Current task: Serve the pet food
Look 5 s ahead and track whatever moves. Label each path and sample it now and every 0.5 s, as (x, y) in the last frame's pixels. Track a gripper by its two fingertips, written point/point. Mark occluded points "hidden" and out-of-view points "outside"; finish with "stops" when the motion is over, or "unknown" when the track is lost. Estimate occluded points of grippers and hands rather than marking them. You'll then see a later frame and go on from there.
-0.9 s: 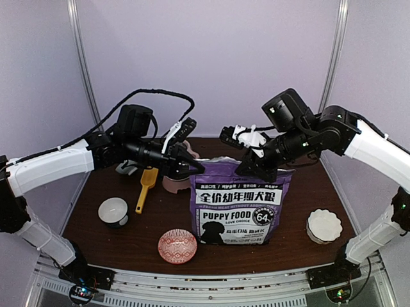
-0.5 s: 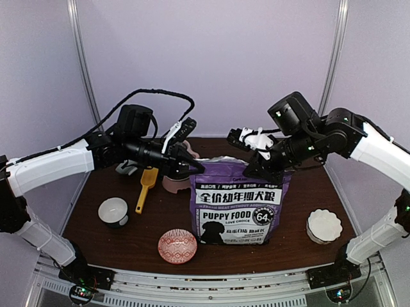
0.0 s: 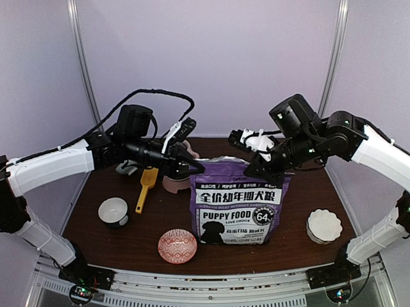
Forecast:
robot's right gripper: (246, 173)/(247, 170) (256, 173)/(256, 172) (259, 175)/(262, 168) (263, 173)/(263, 172) (273, 179)/(285, 164) (270, 175)/(276, 166) (271, 174)/(271, 173) (273, 171)/(275, 167) (274, 170)/(275, 170) (263, 168)/(266, 162) (263, 170)/(264, 170)

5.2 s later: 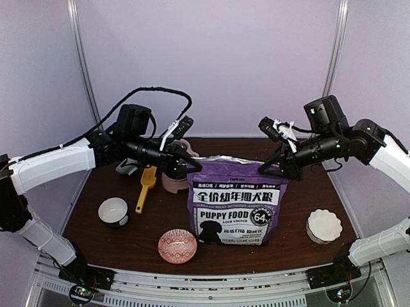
robot's left gripper: (200, 168)/(200, 168) (200, 168)/(200, 168) (200, 168)/(200, 168) (200, 168)/(200, 168) (200, 168)/(200, 168) (200, 168)/(200, 168) (200, 168)/(200, 168) (200, 168)/(200, 168) (190, 143)/(194, 160) (130, 138)/(147, 138) (73, 168)/(93, 162)
robot's right gripper: (259, 171)/(261, 167) (256, 170)/(257, 167) (249, 170)/(249, 168) (240, 169)/(240, 168) (233, 168)/(233, 168) (226, 169)/(227, 166) (218, 168)/(219, 165) (211, 167)/(212, 164) (219, 155)/(234, 137) (270, 142)/(292, 143) (317, 158)/(338, 165)

